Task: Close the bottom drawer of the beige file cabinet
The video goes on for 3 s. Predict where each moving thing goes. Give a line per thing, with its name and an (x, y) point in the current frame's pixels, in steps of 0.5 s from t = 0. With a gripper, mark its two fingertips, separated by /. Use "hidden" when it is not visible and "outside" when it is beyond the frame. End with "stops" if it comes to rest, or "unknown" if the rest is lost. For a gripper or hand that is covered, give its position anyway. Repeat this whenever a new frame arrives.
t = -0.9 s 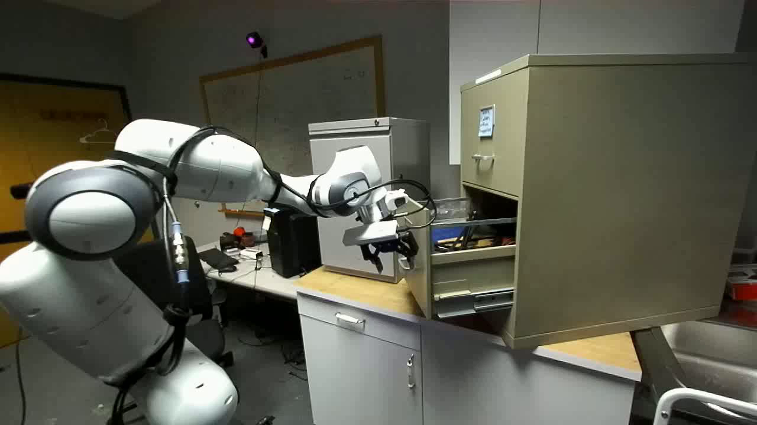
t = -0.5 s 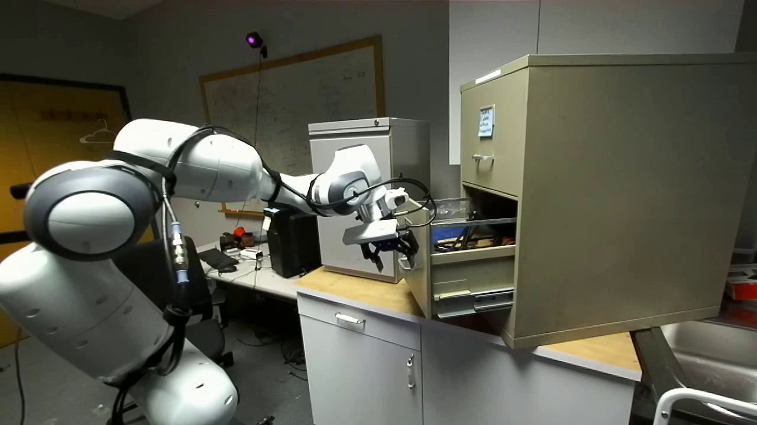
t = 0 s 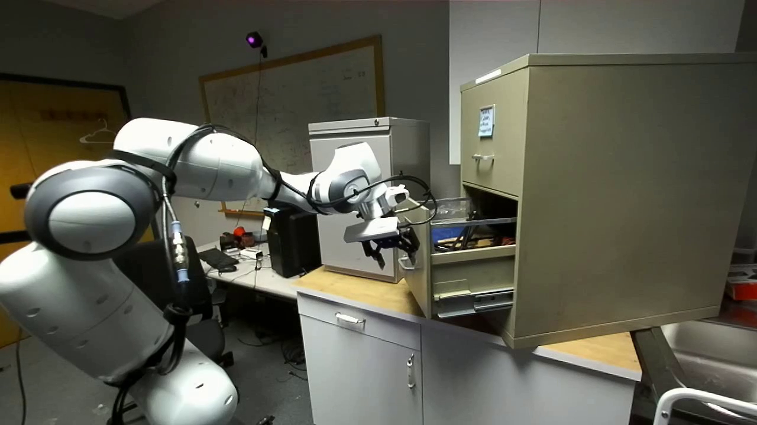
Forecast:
beige file cabinet drawer: (459, 255) (459, 255) (464, 254) (480, 250) (493, 246) (499, 244) (499, 244)
gripper: (414, 263)/(385, 266) (412, 245)/(400, 249) (416, 235)/(415, 235) (454, 231)/(453, 231) (493, 219)/(492, 219) (504, 212)/(504, 212) (504, 212)/(504, 212)

